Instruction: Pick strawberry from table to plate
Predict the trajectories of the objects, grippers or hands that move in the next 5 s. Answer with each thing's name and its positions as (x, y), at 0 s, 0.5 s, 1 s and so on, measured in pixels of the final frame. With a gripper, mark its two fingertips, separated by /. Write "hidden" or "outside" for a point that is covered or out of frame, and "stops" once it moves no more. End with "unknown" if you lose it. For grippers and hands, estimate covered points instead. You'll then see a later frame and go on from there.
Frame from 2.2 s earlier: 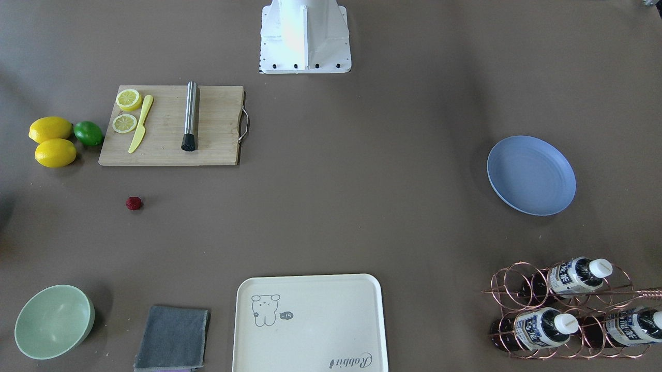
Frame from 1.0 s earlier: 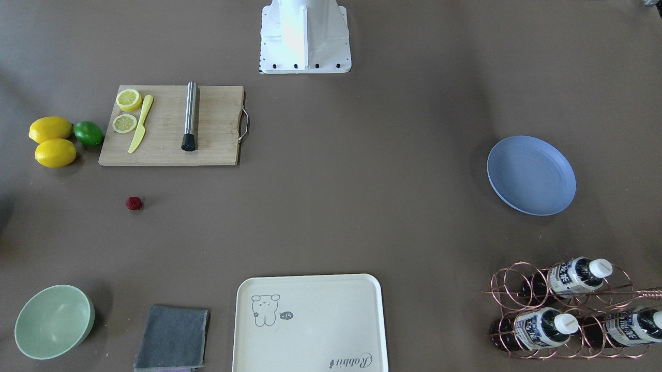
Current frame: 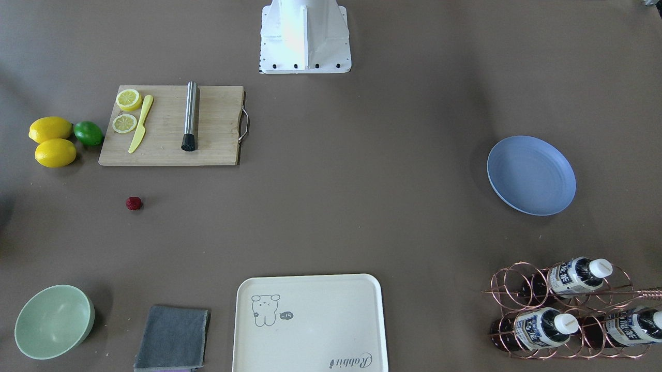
robot's left gripper: outside outside outside/(646, 144) (634, 181)/(597, 171) (623, 190)/(588, 180) (623, 191)/(588, 180) (622, 191)/(587, 181) (623, 192)/(587, 181) (627, 193)/(592, 184) (612, 195)/(581, 185) (592, 192)/(566, 184)
robot's right gripper: outside outside outside outside (85, 194)/(44, 193) (125, 204)/(89, 203) (145, 206)/(113, 205) (151, 206)/(120, 206) (136, 202)/(97, 204) (128, 200)/(88, 202) (127, 200)/(87, 202)

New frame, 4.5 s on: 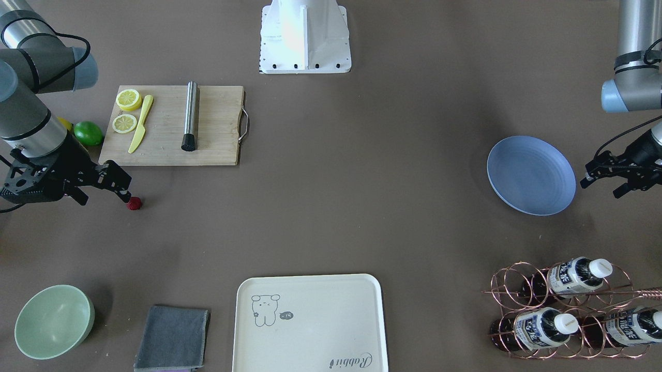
blue plate: (531, 176) (526, 176) (522, 177) (509, 178) (432, 180) (355, 181) (310, 181) (301, 183) stops
robot's left gripper: (615, 195)/(583, 185) (593, 192)/(567, 184) (576, 190)/(562, 185) (557, 188)/(556, 188) (498, 194)/(497, 194) (399, 193)/(398, 193) (349, 177)/(348, 177) (348, 182)/(347, 182) (365, 188)/(347, 185) (471, 187)/(438, 178) (573, 179)/(540, 165)
robot's right gripper: (128, 200)/(89, 202) (127, 200)/(87, 202) (126, 199)/(86, 202) (127, 199)/(87, 202) (127, 199)/(87, 202) (128, 199)/(88, 201) (130, 199)/(90, 201) (132, 199)/(92, 202) (135, 200)/(96, 202) (144, 205)/(105, 207) (147, 208)/(110, 209)

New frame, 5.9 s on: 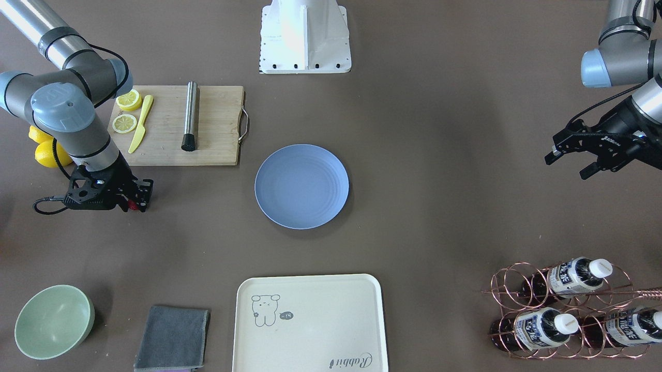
red strawberry: (133, 204) (157, 199) (198, 192) (251, 183) (292, 177) (296, 180) (301, 182) stops
robot's left gripper: (580, 176)/(547, 162) (580, 176)/(547, 162) (580, 176)/(548, 162) (581, 174)/(548, 161) (581, 173)/(549, 160) (581, 173)/(549, 160) (581, 173)/(548, 160) (581, 173)/(548, 160) (581, 173)/(549, 160) (628, 176)/(592, 162) outside/(656, 157)
robot's right gripper: (146, 209)/(128, 209) (158, 206)/(144, 206) (215, 199)/(202, 198) (278, 184)/(267, 183) (300, 184)/(288, 183) (308, 187)/(296, 186) (309, 189)/(297, 188) (310, 191)/(294, 189) (317, 192)/(283, 188) (279, 212)/(242, 205) (162, 211)/(119, 206)

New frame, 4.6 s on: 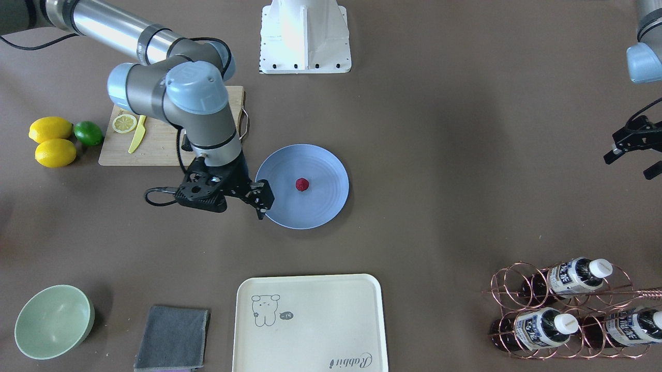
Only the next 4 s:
robot's left gripper: (644, 176)/(607, 161) outside outside outside outside outside outside stops
robot's right gripper: (261, 216)/(223, 209) (135, 206)/(89, 201) (10, 181)/outside outside outside outside outside stops

